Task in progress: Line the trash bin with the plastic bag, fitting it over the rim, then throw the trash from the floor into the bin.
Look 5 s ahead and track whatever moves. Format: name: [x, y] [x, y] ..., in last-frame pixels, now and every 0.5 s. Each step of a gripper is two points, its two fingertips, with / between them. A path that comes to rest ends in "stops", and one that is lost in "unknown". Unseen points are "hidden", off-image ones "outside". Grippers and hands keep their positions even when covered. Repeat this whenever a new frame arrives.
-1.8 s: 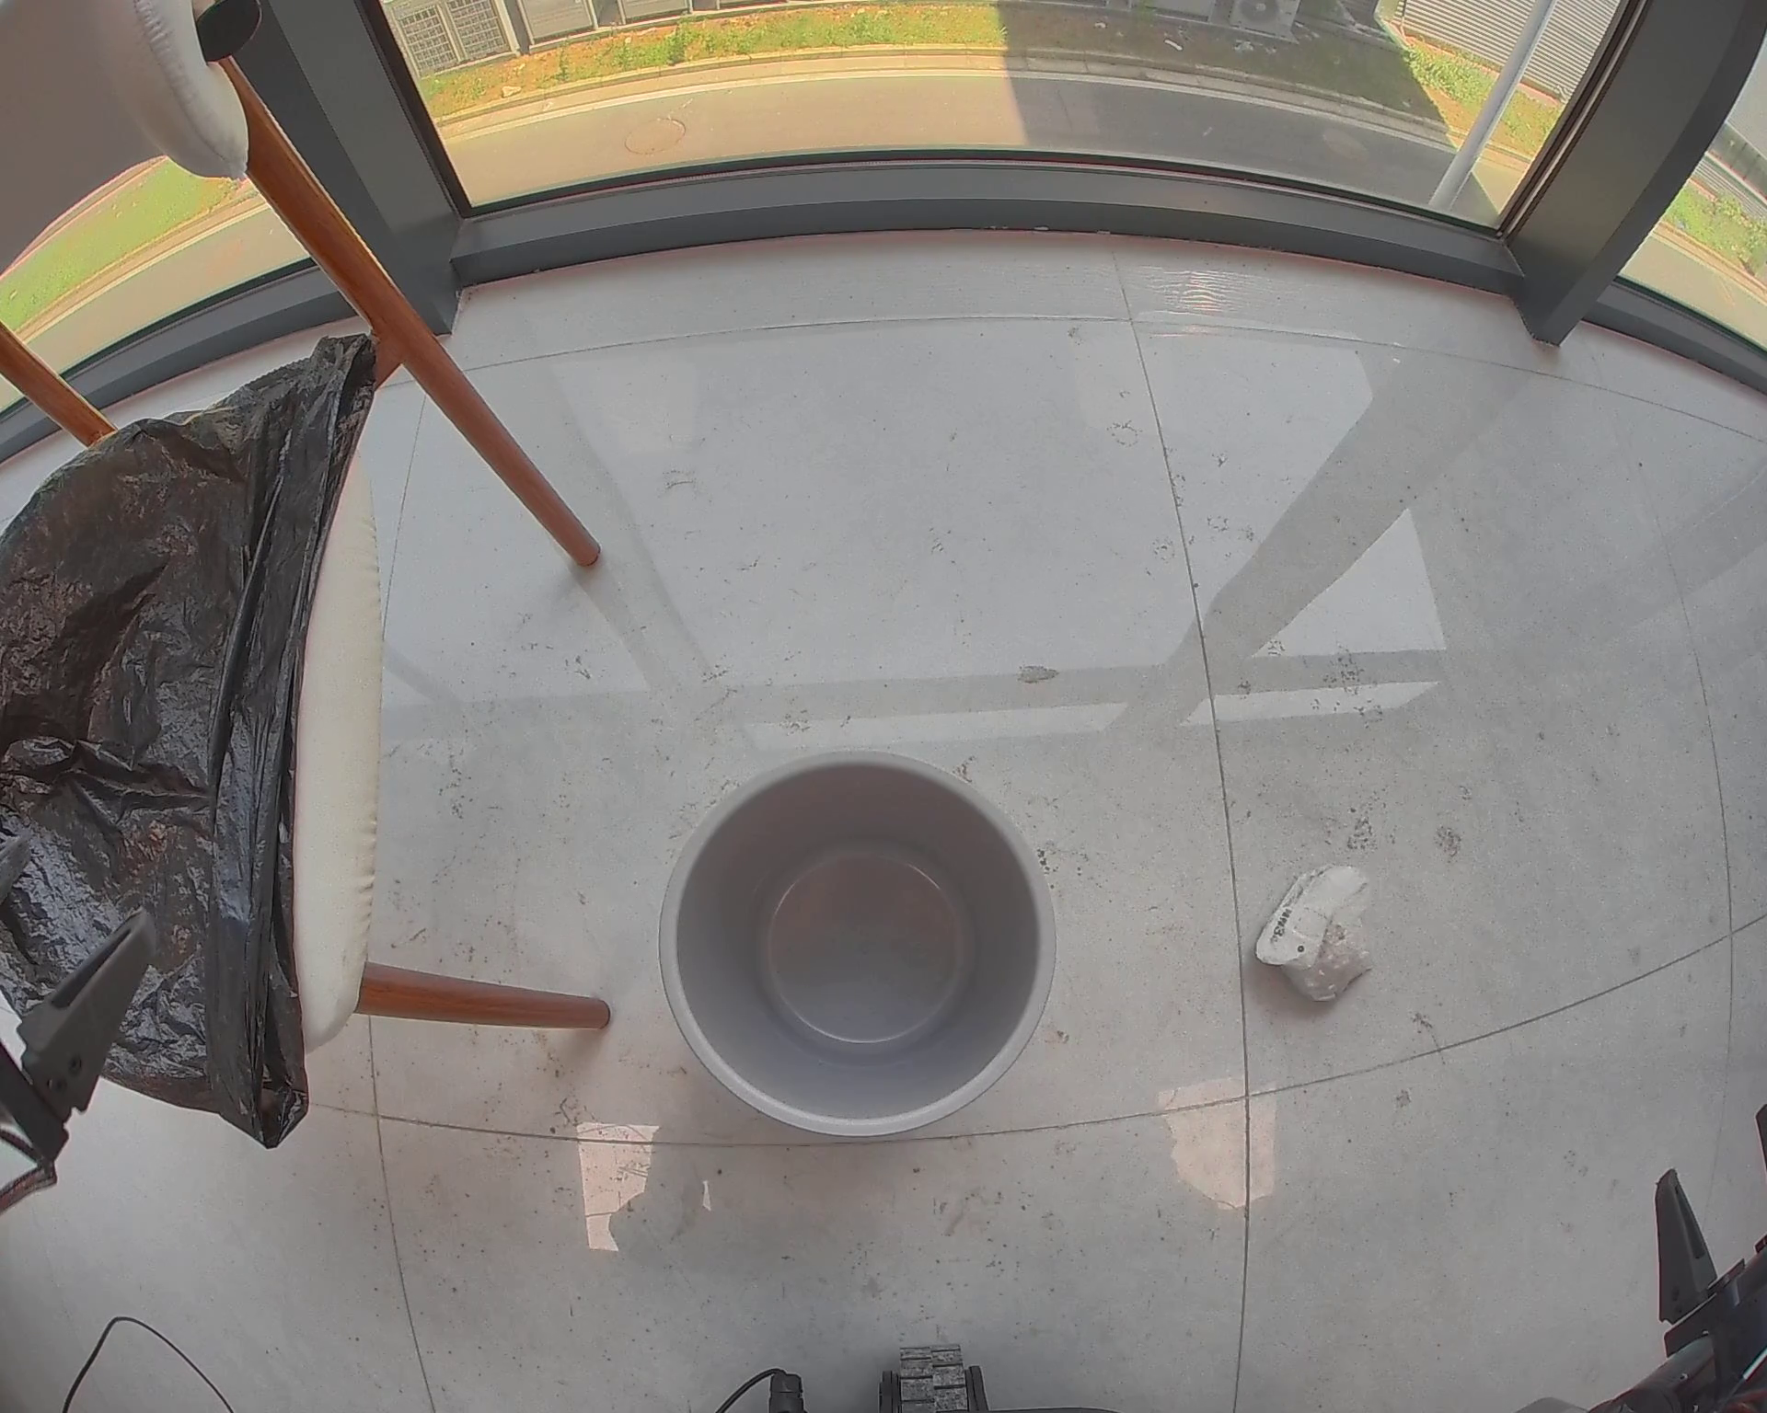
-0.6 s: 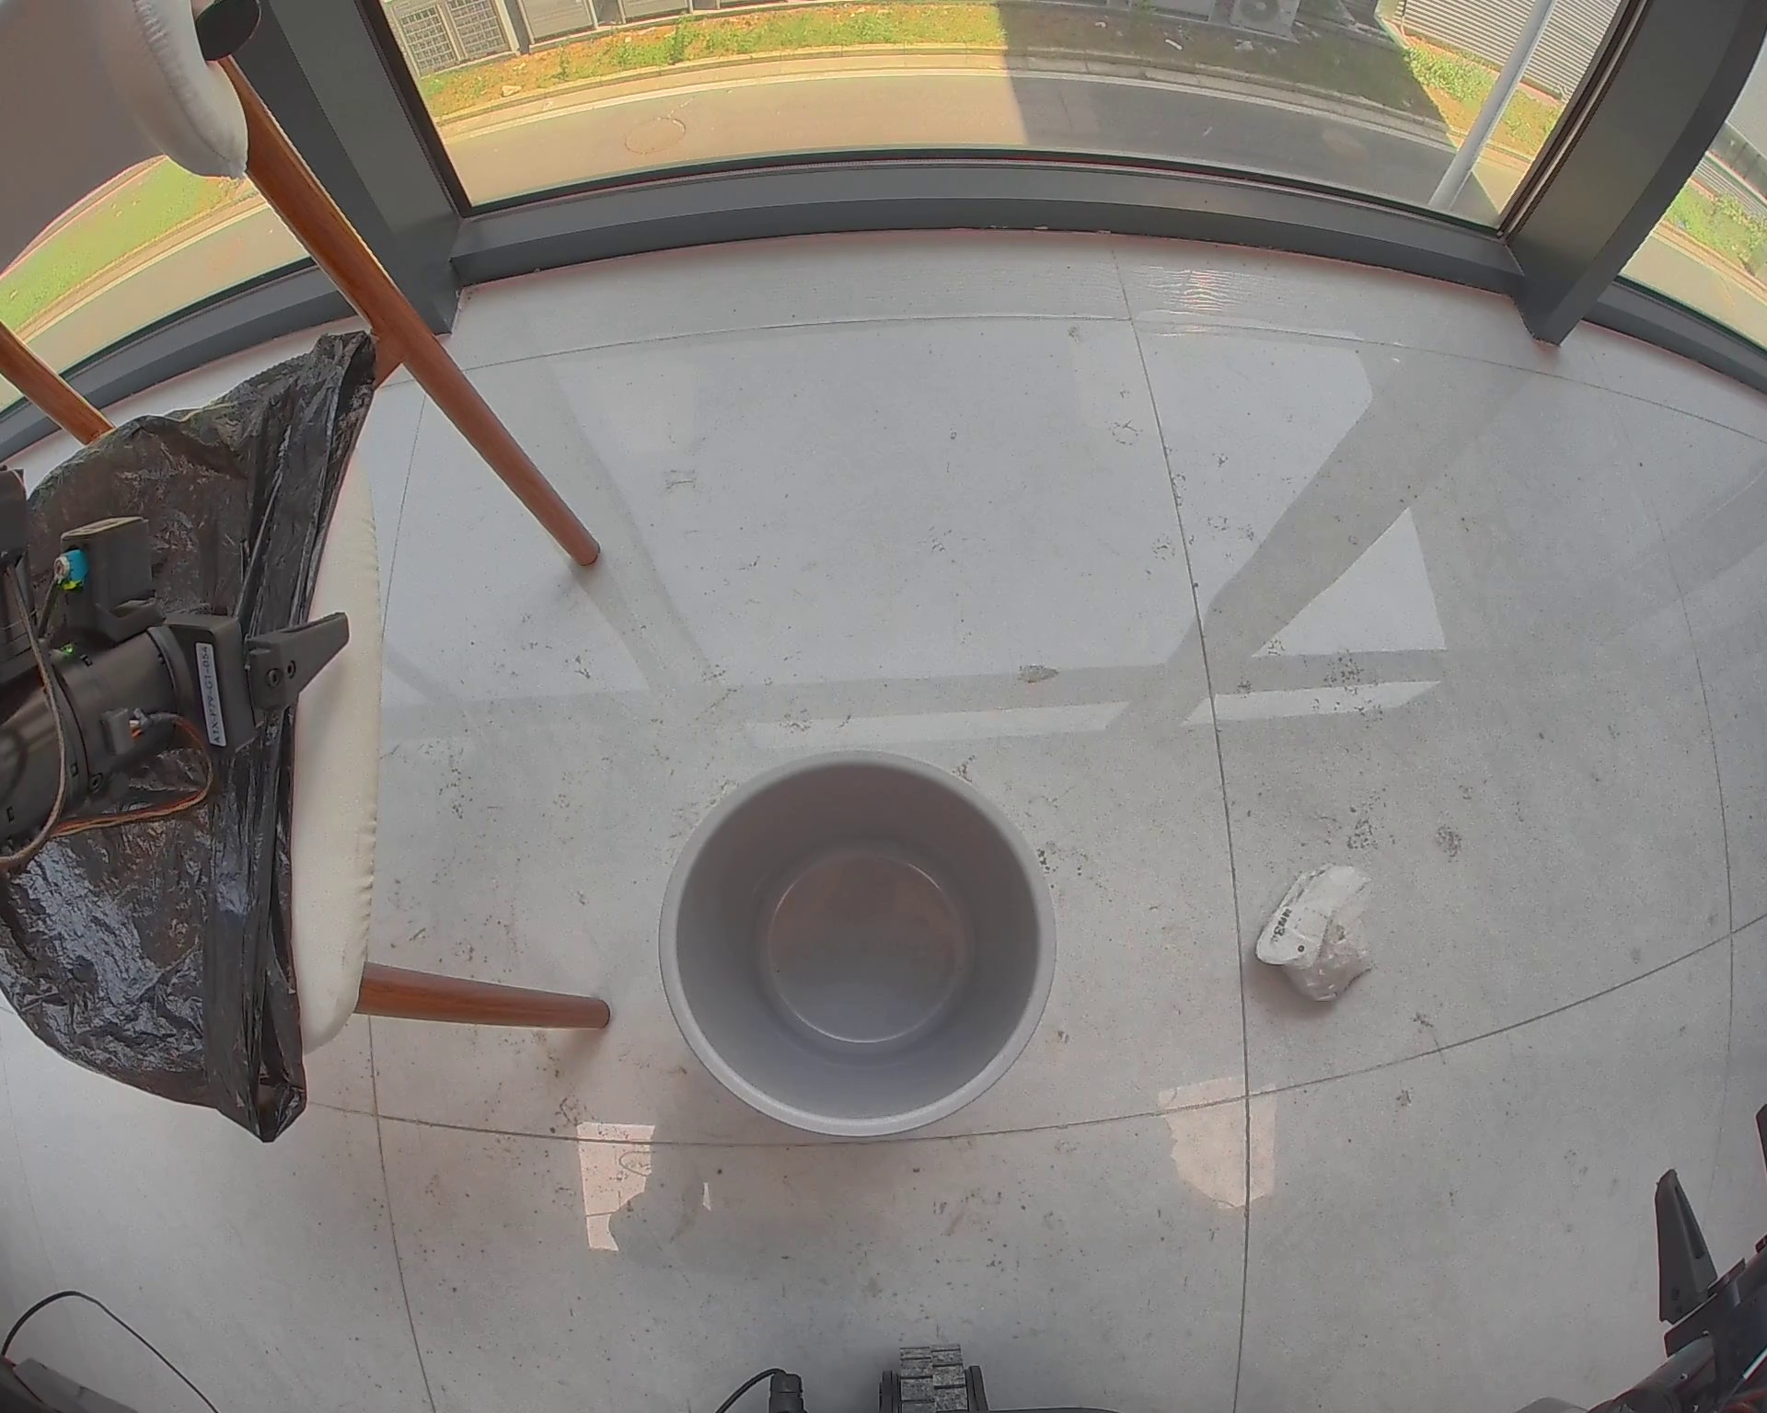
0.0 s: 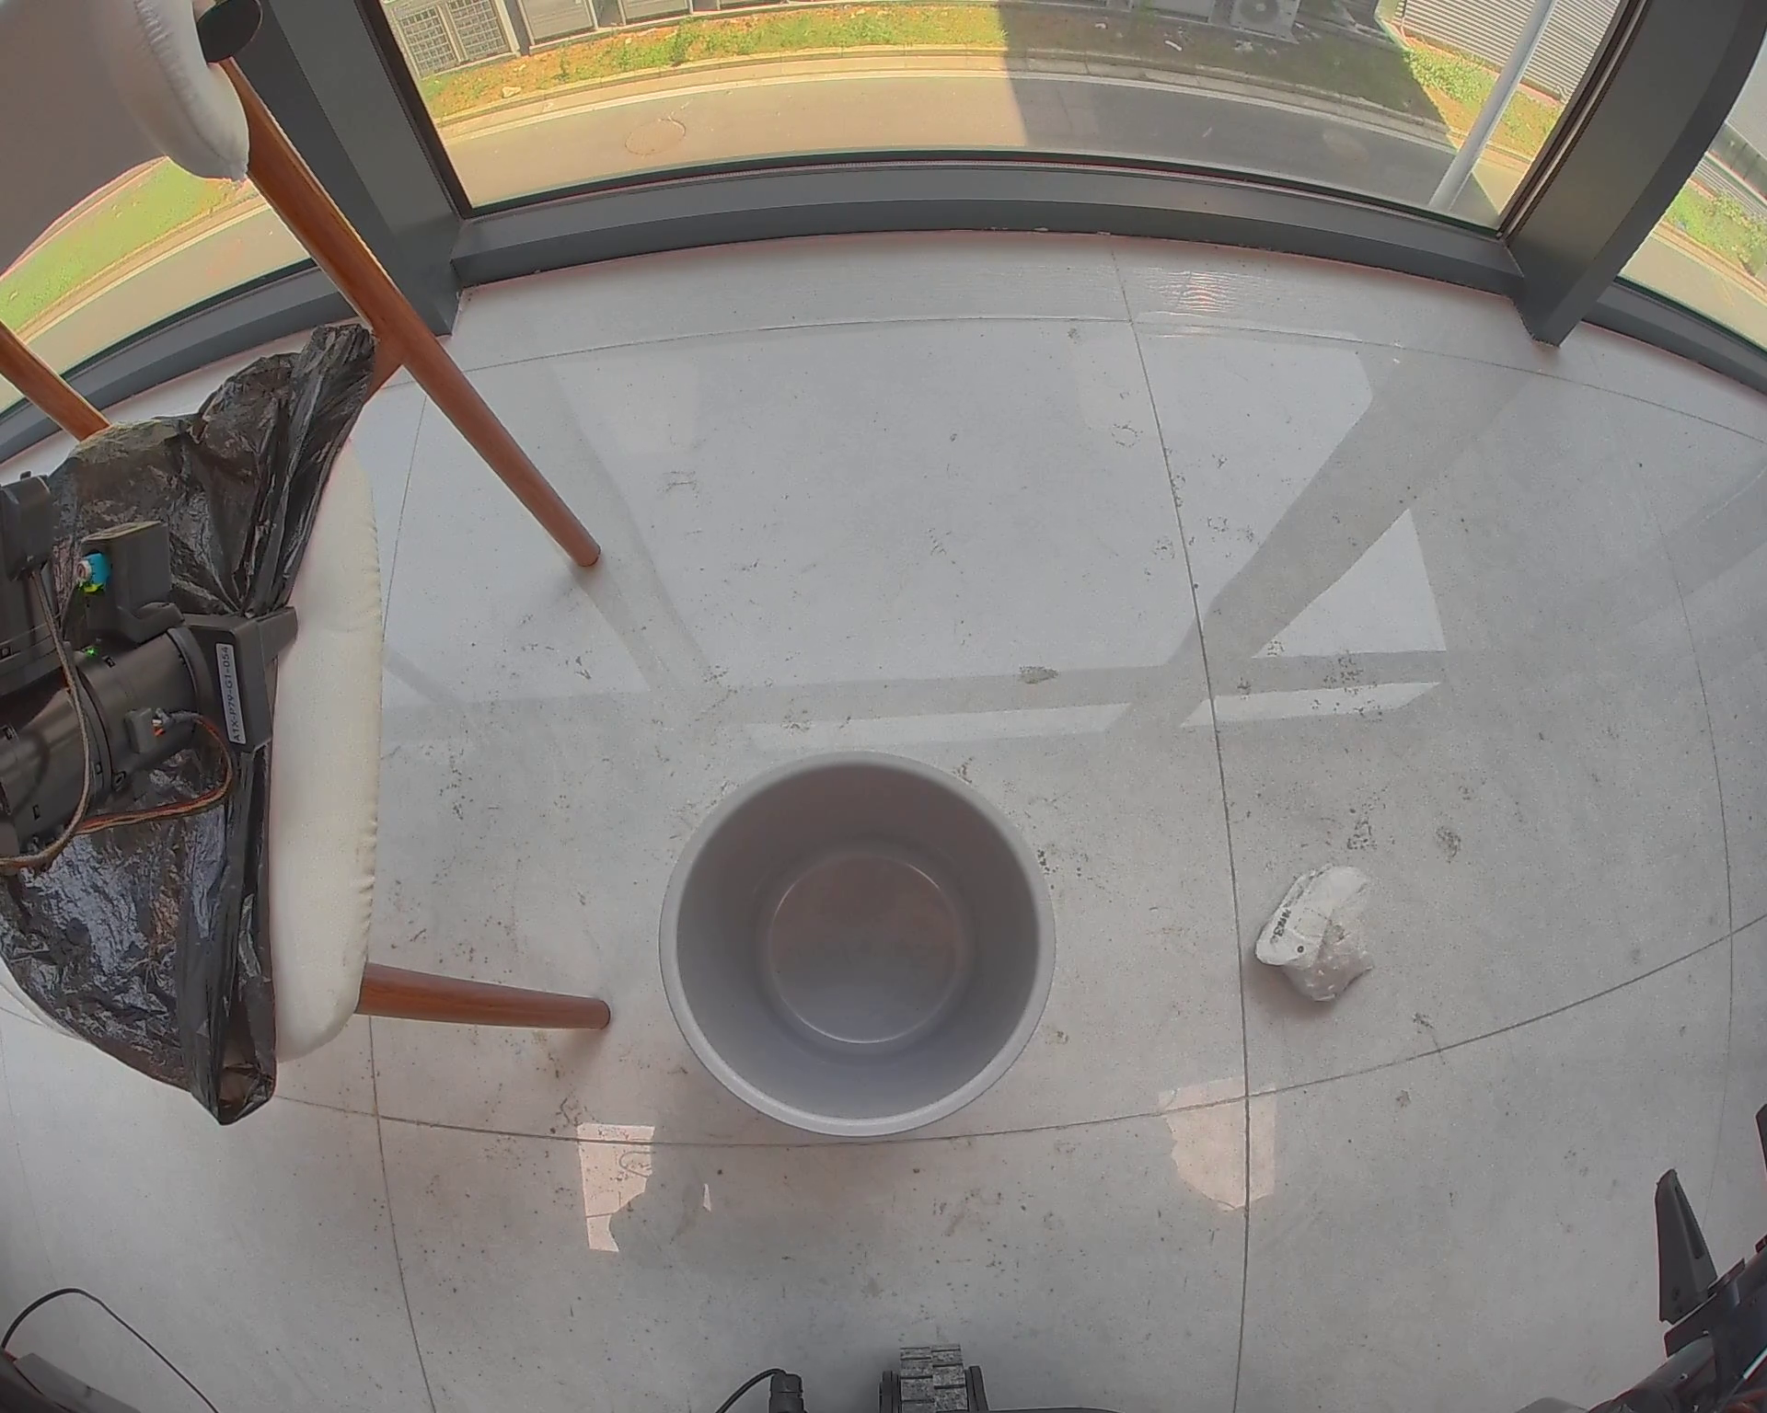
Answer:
black plastic bag: [152, 718] [163, 756] [229, 839] [328, 886] [467, 856] [773, 916] [840, 914] [907, 912] [949, 910] [891, 909] [838, 903]
robot's left gripper: [272, 641]/[288, 642] [320, 707]/[336, 706] [359, 695]/[369, 689] [471, 691]/[480, 683] [713, 660]/[725, 652] [1115, 750]/[1135, 744] [1263, 823]/[1283, 819] [1287, 863]/[1306, 860] [1011, 834]/[1024, 836] [915, 723]/[927, 727] [777, 920]/[786, 932]

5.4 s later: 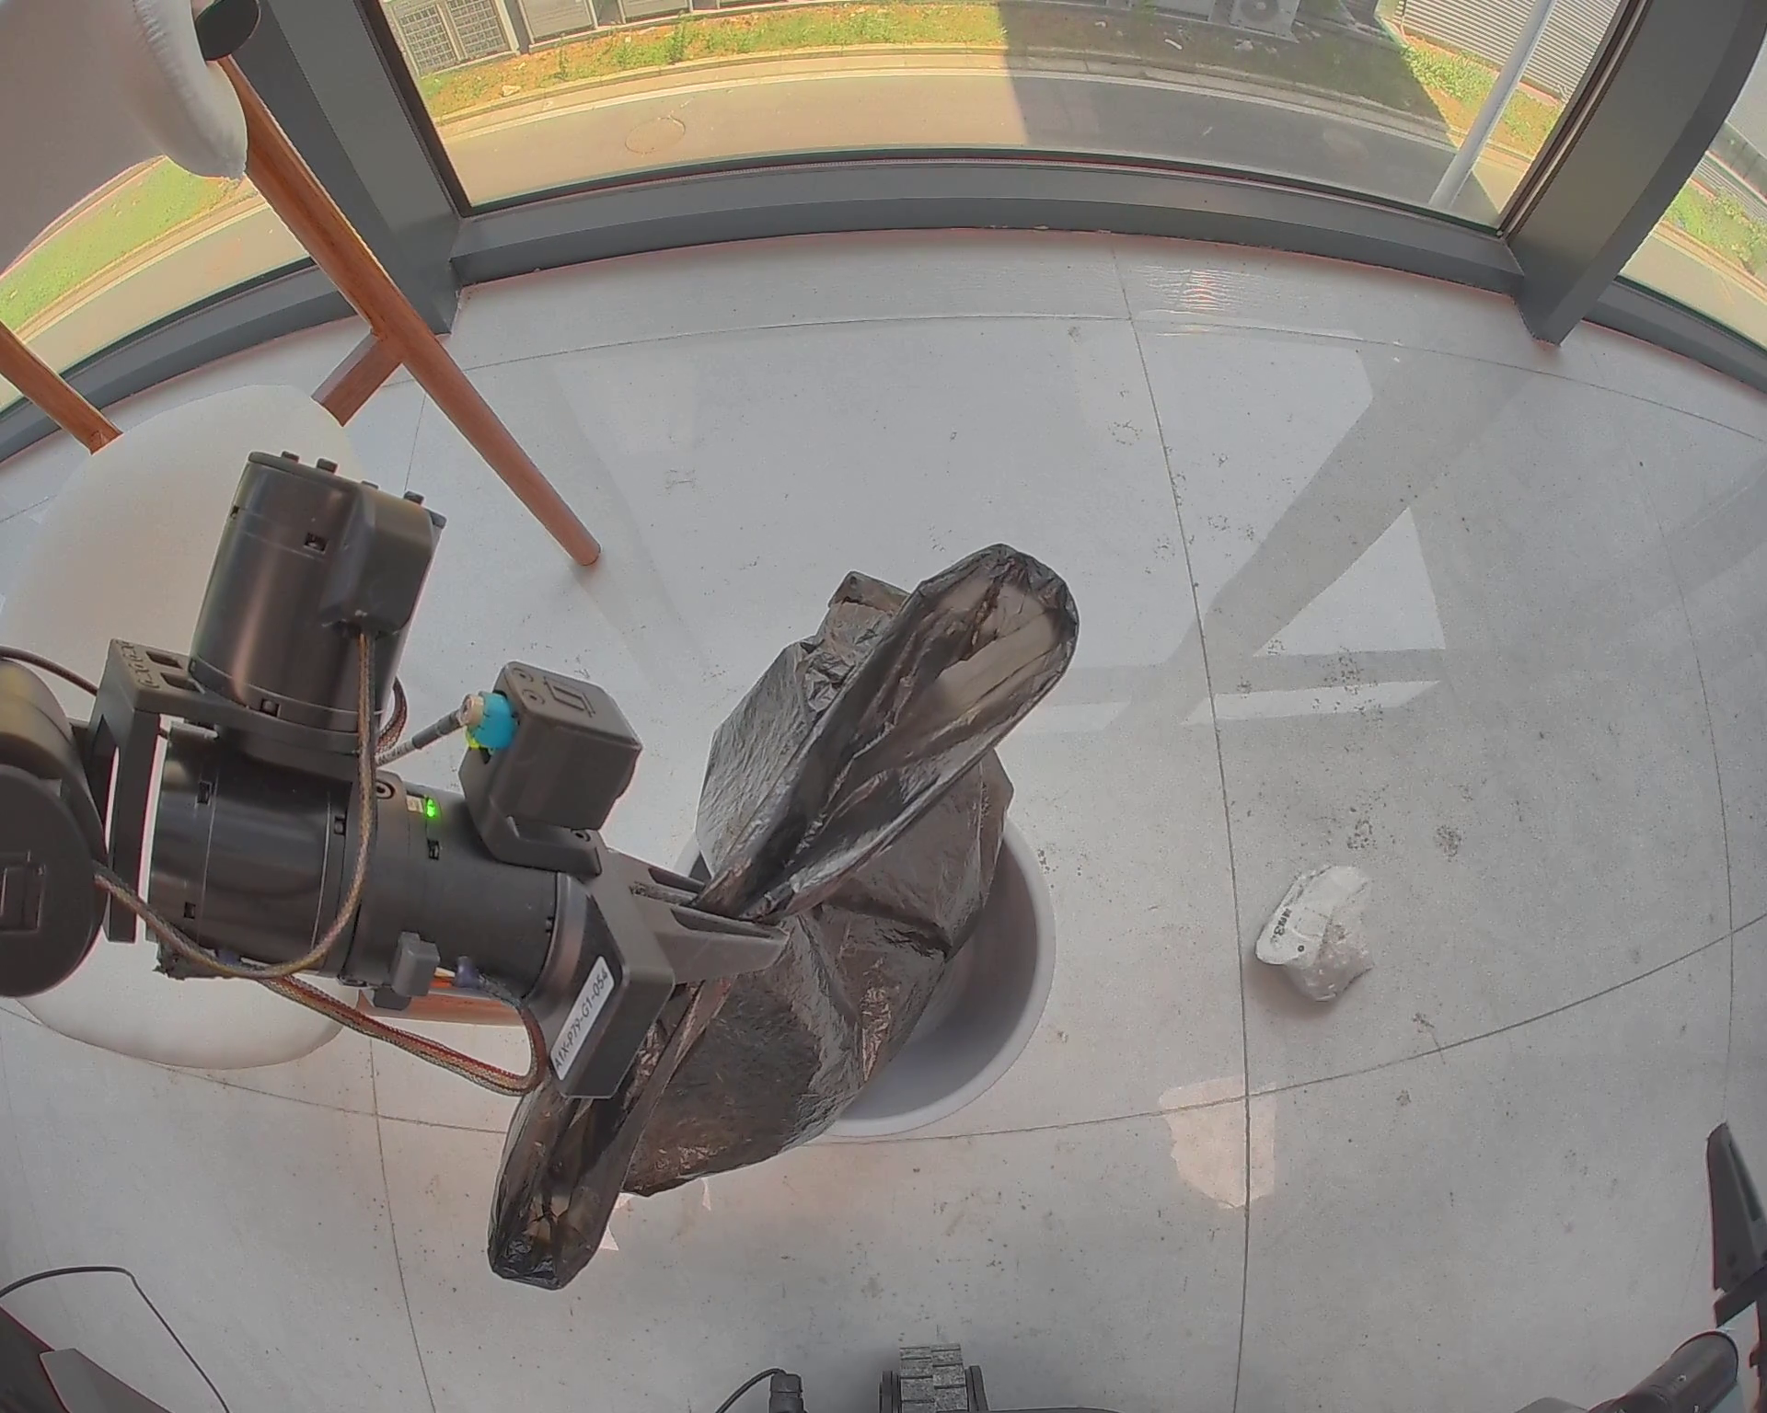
black plastic bag: [803, 894] [823, 891] [837, 893] [850, 894] [850, 897] [840, 903] [846, 933] [855, 954] [857, 969] [842, 960] [821, 917]
robot's left gripper: [763, 926]/[773, 939] [796, 910]/[807, 922] [824, 925]/[836, 936] [852, 917]/[864, 928] [855, 916]/[867, 927] [850, 915]/[862, 925] [840, 1000]/[851, 1011] [889, 1104]/[898, 1119] [891, 1092]/[900, 1106] [852, 991]/[862, 1004] [840, 852]/[852, 862]
robot's right gripper: [1713, 1137]/outside [1625, 992]/[1659, 988] [1329, 801]/[1402, 840] [1082, 726]/[1087, 729] [953, 735]/[958, 738] [900, 949]/[905, 951] [1057, 892]/[1062, 895] [1032, 678]/[1036, 681] [882, 801]/[887, 804] [909, 990]/[914, 991] [1050, 811]/[1055, 813]

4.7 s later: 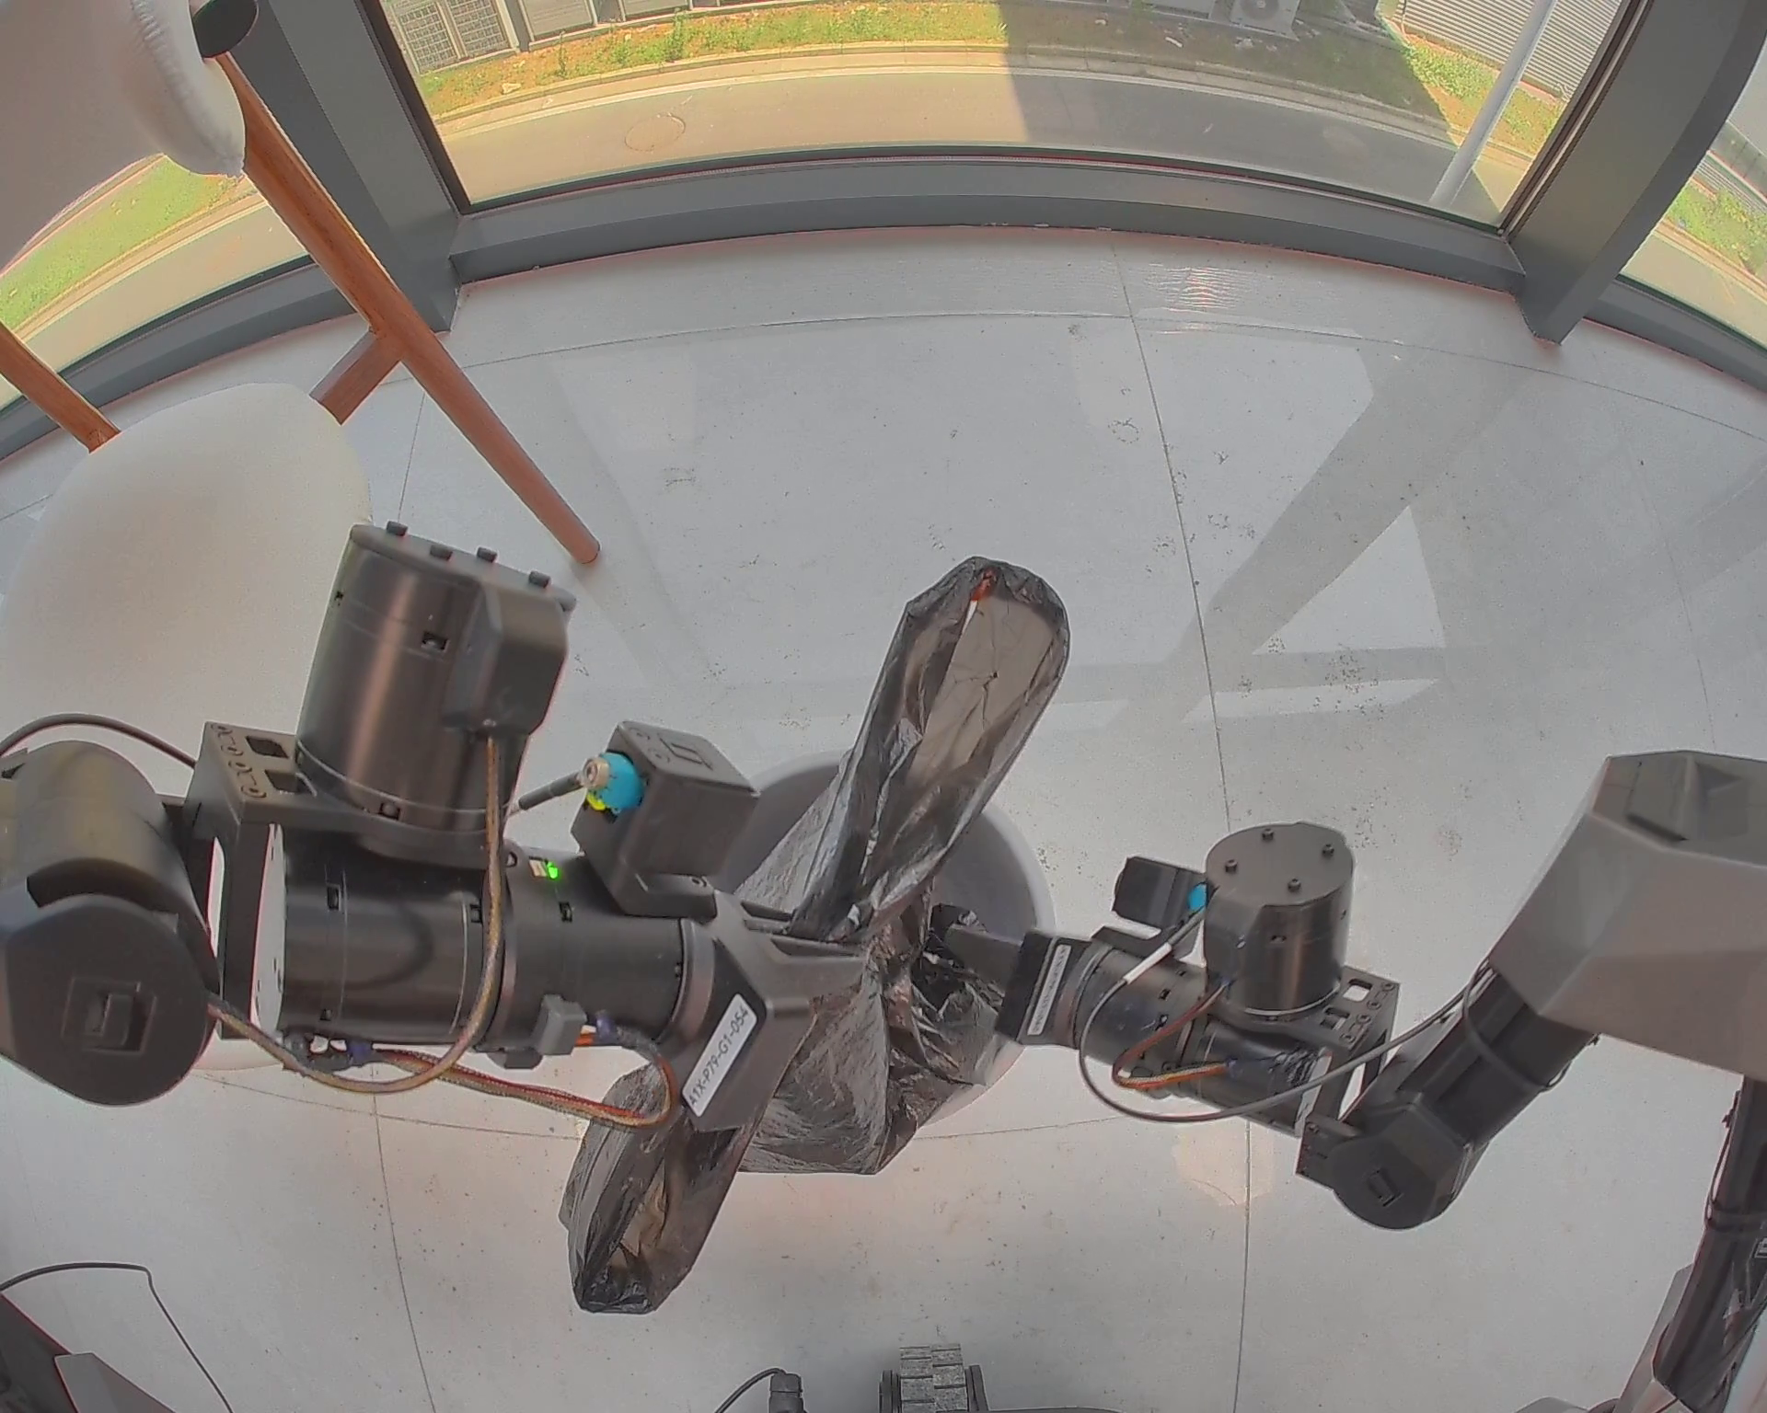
black plastic bag: [831, 947] [814, 897] [850, 919] [867, 938] [870, 936] [873, 947] [880, 937] [920, 908] stops
robot's left gripper: [841, 946]/[853, 957] [853, 837]/[865, 847] [883, 926]/[893, 937] [917, 953]/[928, 964] [921, 948]/[932, 958] [918, 957]/[929, 967] [894, 967]/[920, 990] [780, 964]/[932, 1095] [790, 976]/[937, 1108] [817, 951]/[959, 1074] [776, 903]/[917, 1009]
robot's right gripper: [952, 945]/[957, 946] [1119, 746]/[1124, 749] [1159, 740]/[1176, 750] [1063, 735]/[1169, 786] [1007, 726]/[1122, 778] [985, 797]/[1008, 805] [985, 808]/[991, 810] [999, 792]/[1004, 794] [1009, 783]/[1014, 786] [1016, 771]/[1021, 774] [1017, 768]/[1023, 770]

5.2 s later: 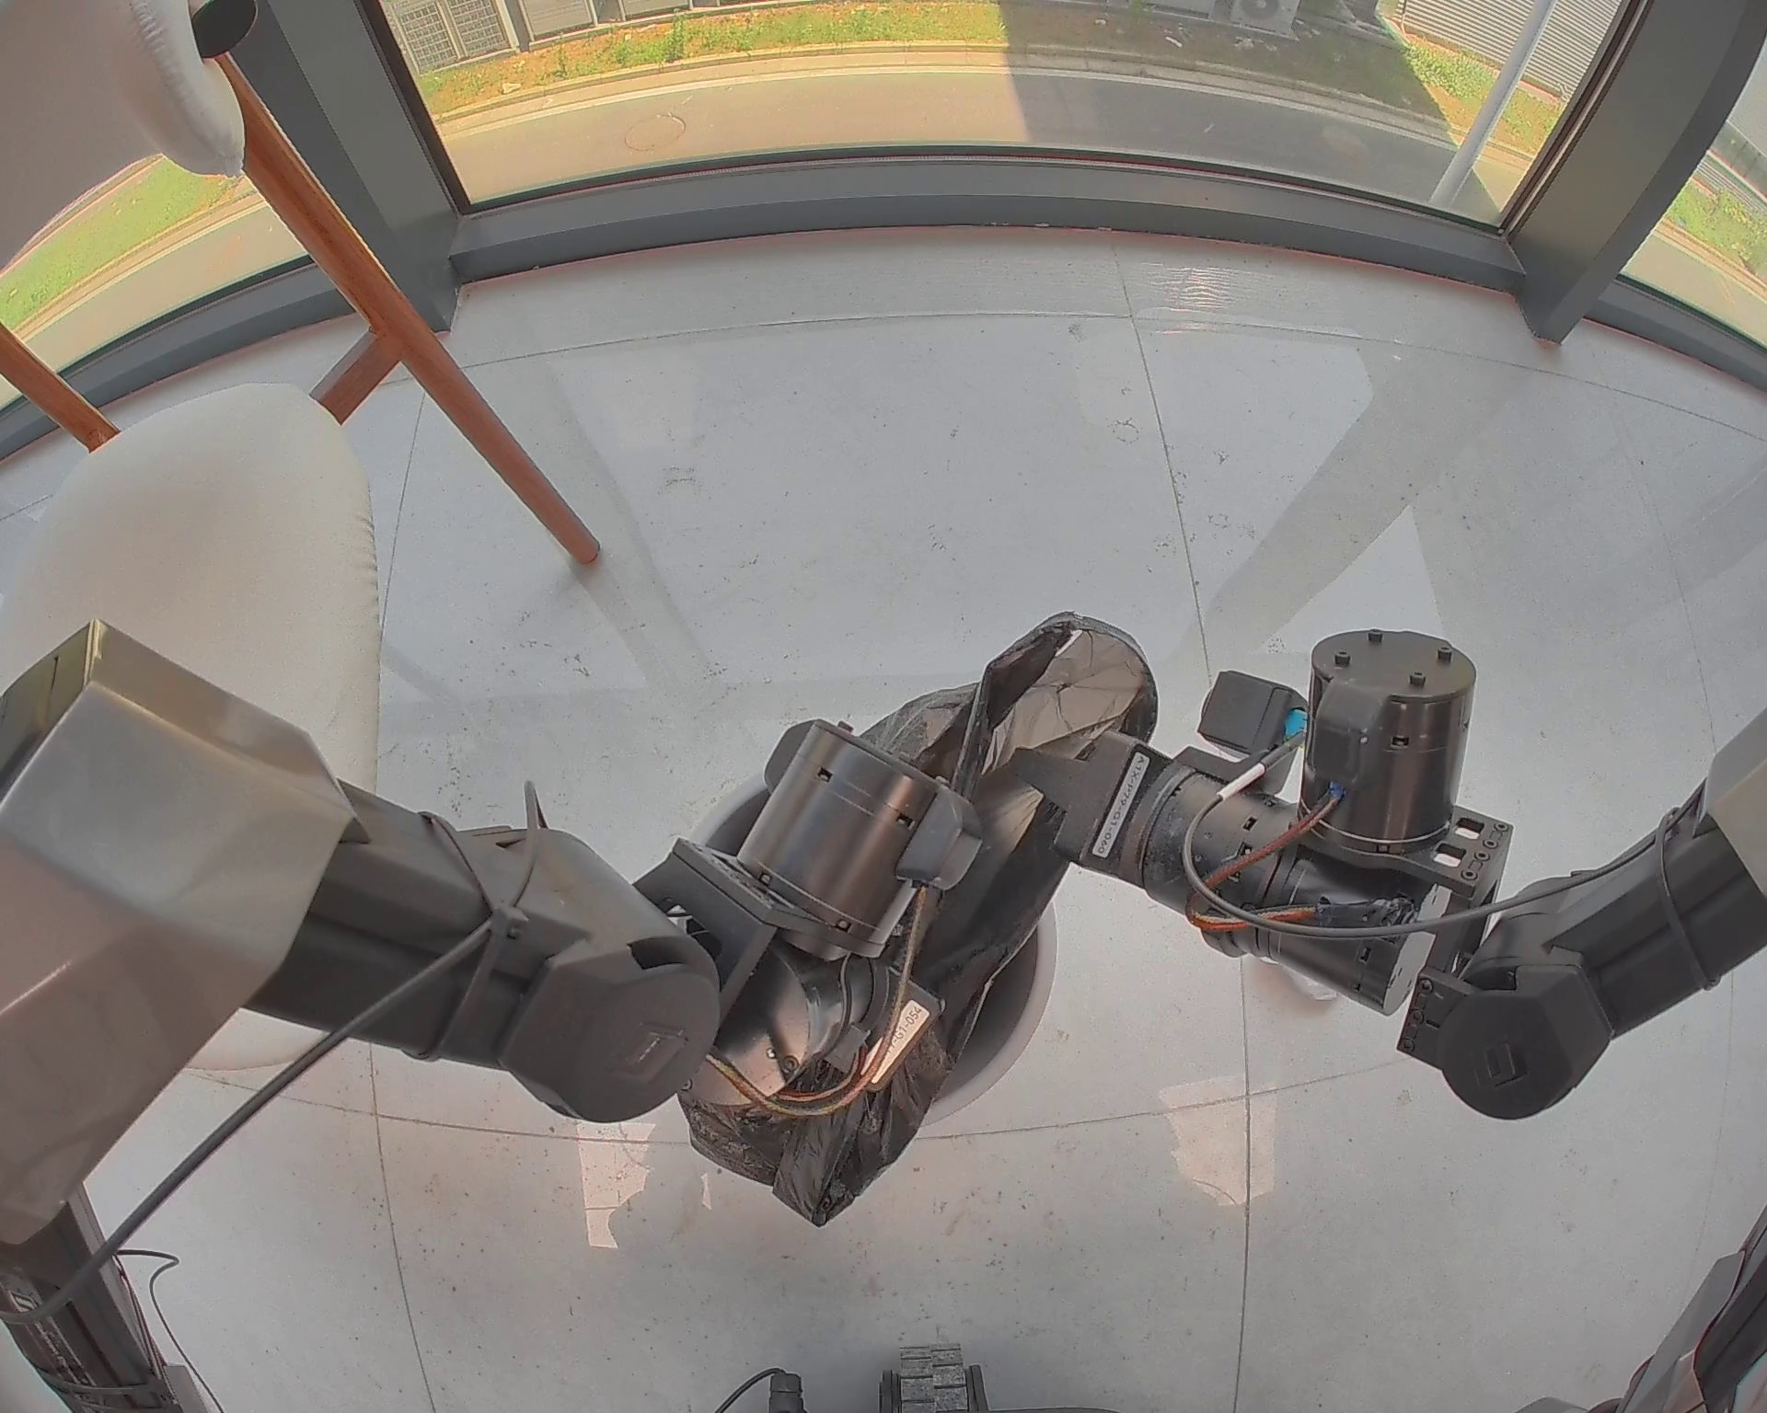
black plastic bag: [908, 914] [911, 927] [885, 941] [868, 929] [876, 905] [892, 902] [892, 899] [893, 897] [906, 902] [924, 913] [896, 885]
robot's left gripper: [803, 930]/[885, 988] [831, 934]/[838, 939] [689, 815]/[696, 818] [695, 724]/[702, 726] [753, 700]/[760, 702] [766, 706]/[774, 708] [771, 694]/[779, 697] [784, 699]/[792, 701] [777, 703]/[785, 705] [778, 700]/[785, 702] [781, 683]/[788, 685]
robot's right gripper: [1017, 768]/[1022, 770] [1043, 836]/[1048, 837] [1107, 875]/[1112, 876] [1108, 940]/[1113, 939] [1120, 919]/[1149, 913] [989, 1094]/[1109, 1068] [948, 1109]/[1072, 1084] [1010, 1059]/[1023, 1057] [1037, 1082]/[1043, 1082] [1130, 1127]/[1135, 1126] [1067, 1057]/[1174, 1040]

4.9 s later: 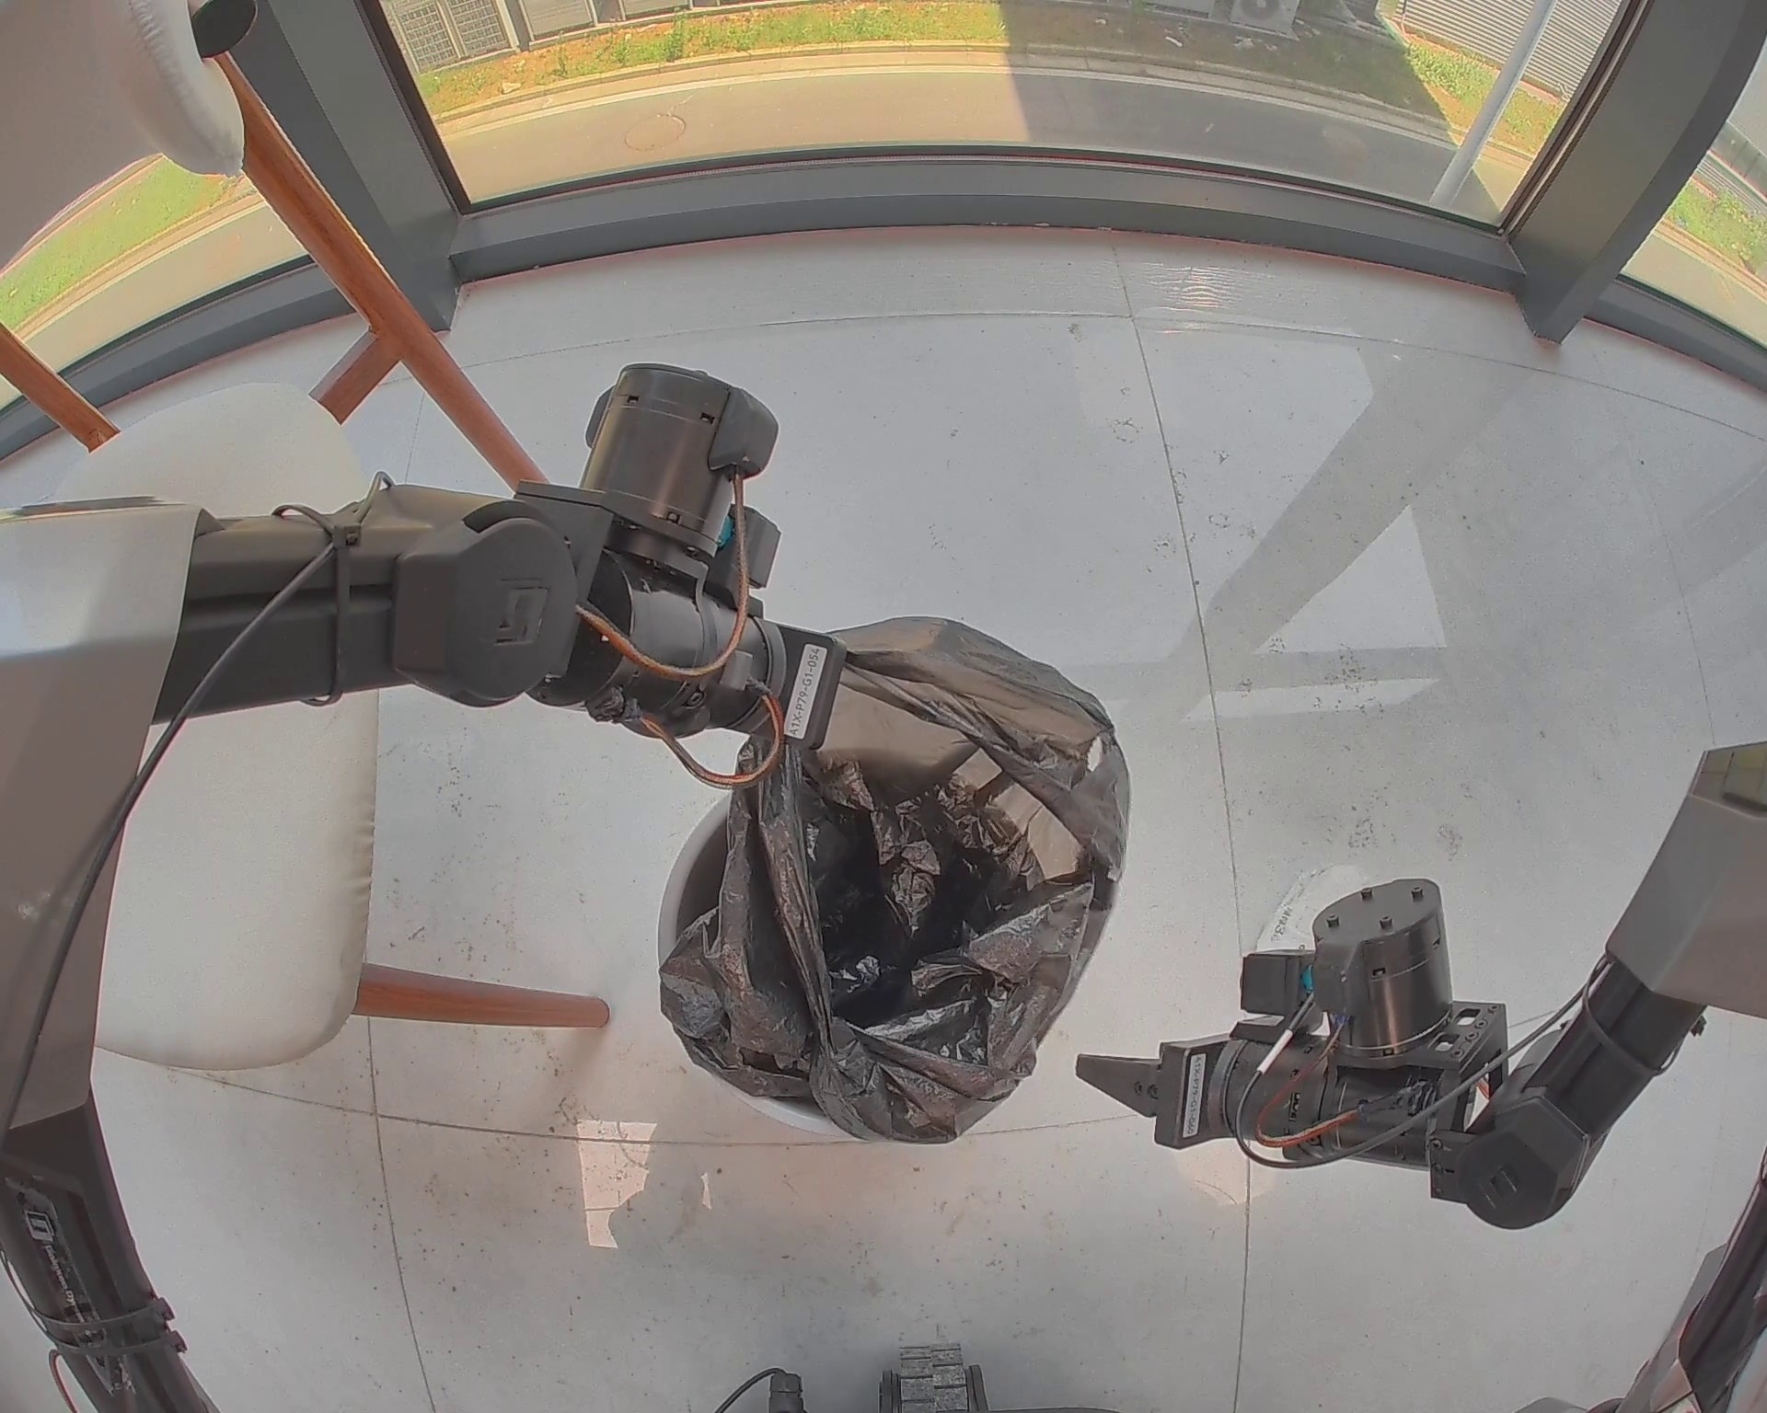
black plastic bag: [900, 880] [881, 905] stops
robot's left gripper: [784, 686]/[791, 688] [687, 669]/[813, 698] [697, 836]/[853, 902] [726, 871]/[880, 940] [734, 841]/[888, 905] [634, 904]/[783, 973] [716, 998]/[723, 1001] [788, 938]/[794, 941] [809, 932]/[814, 934] [798, 875]/[804, 877] [738, 917]/[909, 921]
robot's right gripper: [1086, 1072]/[1161, 1060] [1086, 1012]/[1203, 999] [1104, 1017]/[1220, 1003] [1101, 1022]/[1218, 1007] [1105, 1028]/[1222, 1012] [1101, 1034]/[1219, 1017] [1094, 1051]/[1213, 1031] [1103, 1065]/[1222, 1044] [1118, 1072]/[1236, 1052] [1111, 1076]/[1230, 1053] [1106, 1081]/[1225, 1057]

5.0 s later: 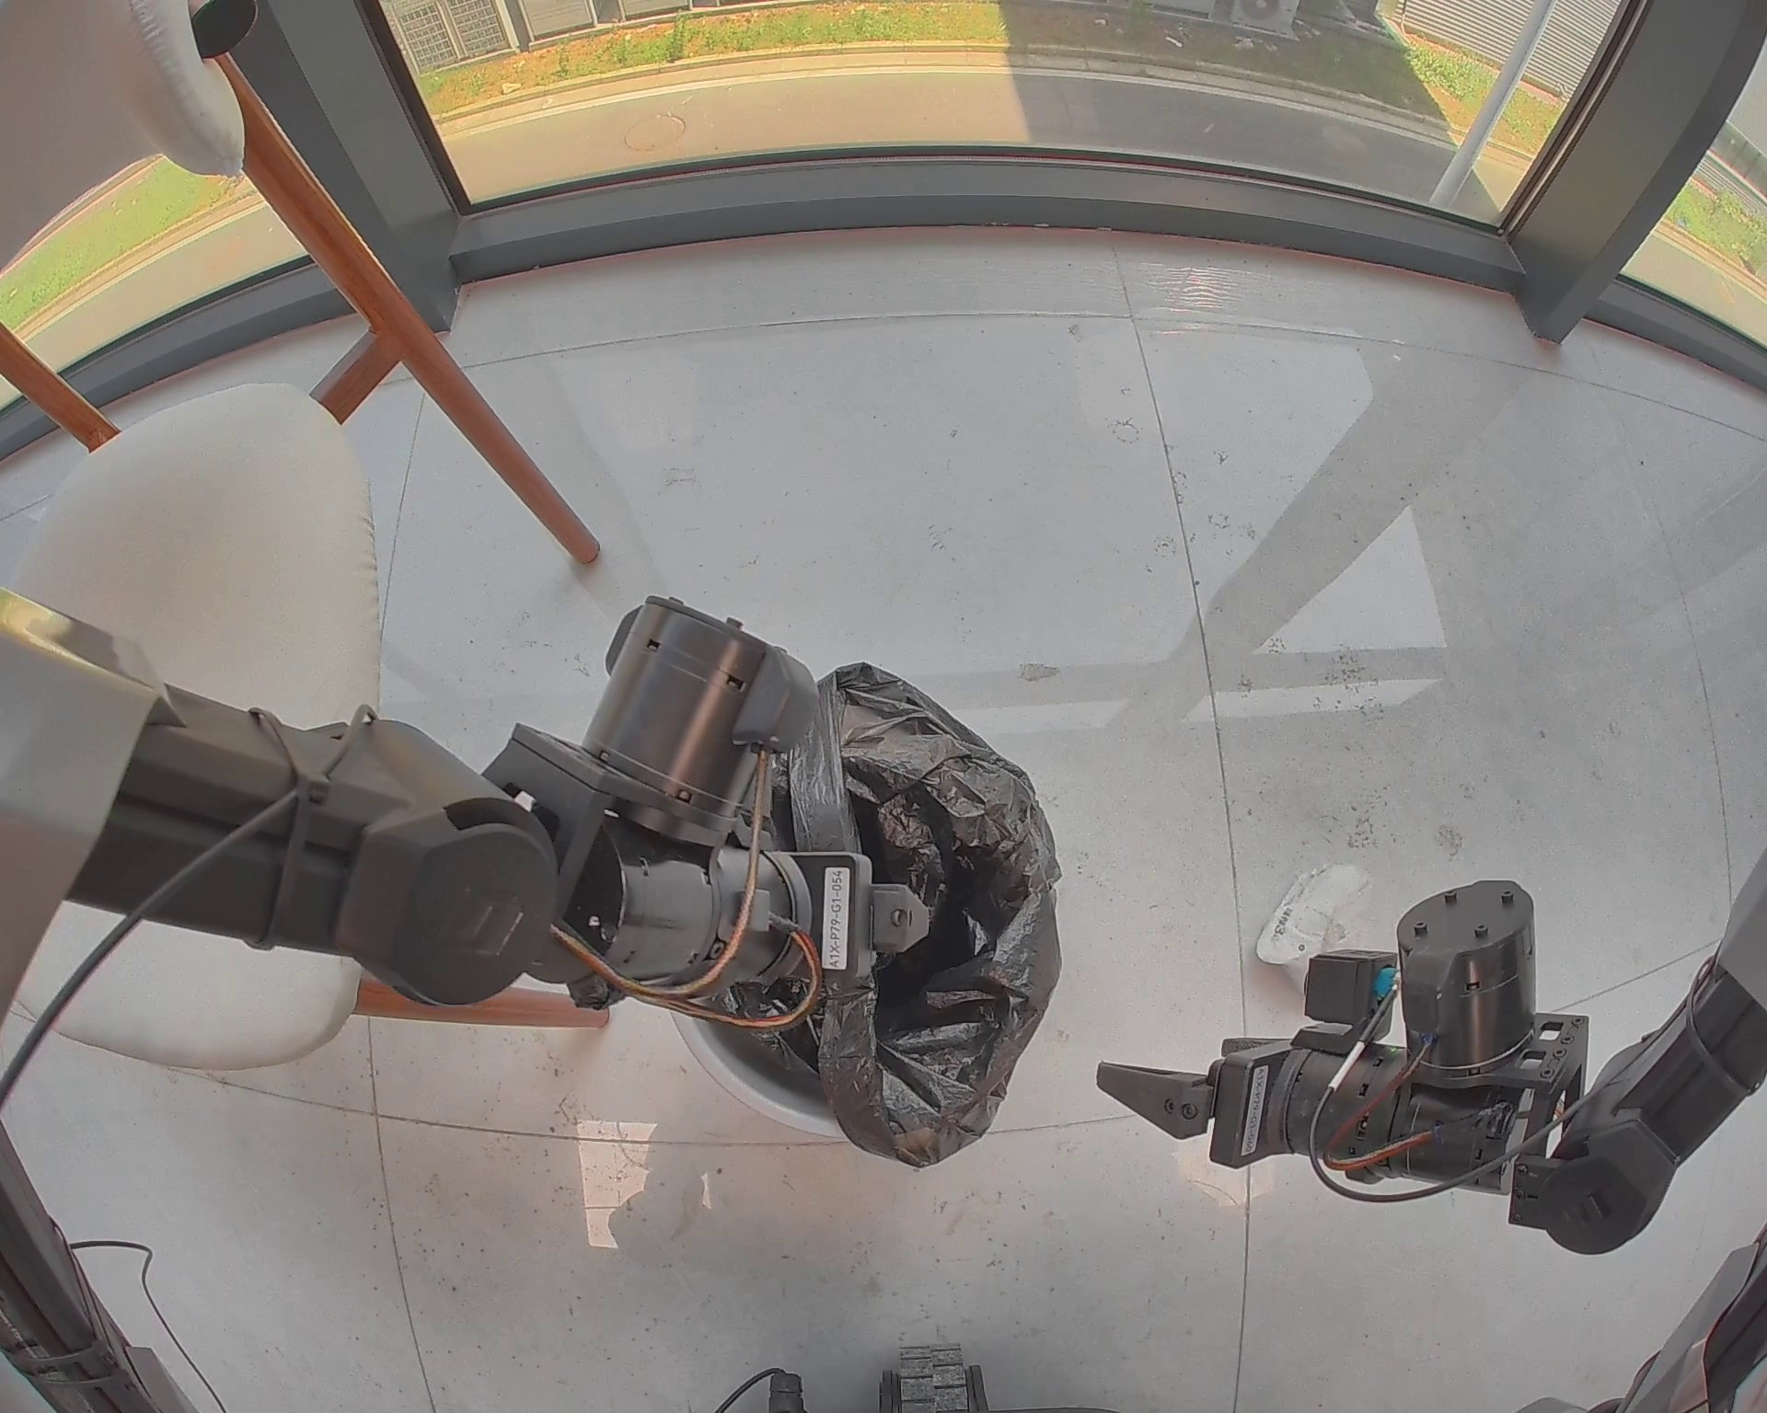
black plastic bag: [889, 911] [889, 911] [886, 905] [868, 918] [850, 931] stops
robot's left gripper: [738, 917]/[909, 921] [820, 947]/[913, 944] [834, 930]/[841, 930] [691, 899]/[699, 898] [596, 912]/[604, 911] [499, 989]/[653, 1001] [518, 996]/[667, 1017] [503, 1024]/[646, 1041] [625, 943]/[780, 965] [639, 895]/[820, 935] [620, 838]/[817, 887]
robot's right gripper: [1106, 1081]/[1225, 1057] [1100, 1086]/[1221, 1060] [1096, 1087]/[1218, 1061] [1095, 1084]/[1217, 1058] [1103, 1073]/[1224, 1049] [1123, 1048]/[1242, 1035] [1167, 999]/[1281, 1001] [1169, 999]/[1283, 1000] [1226, 950]/[1334, 964] [1345, 856]/[1442, 884] [1344, 864]/[1435, 892]

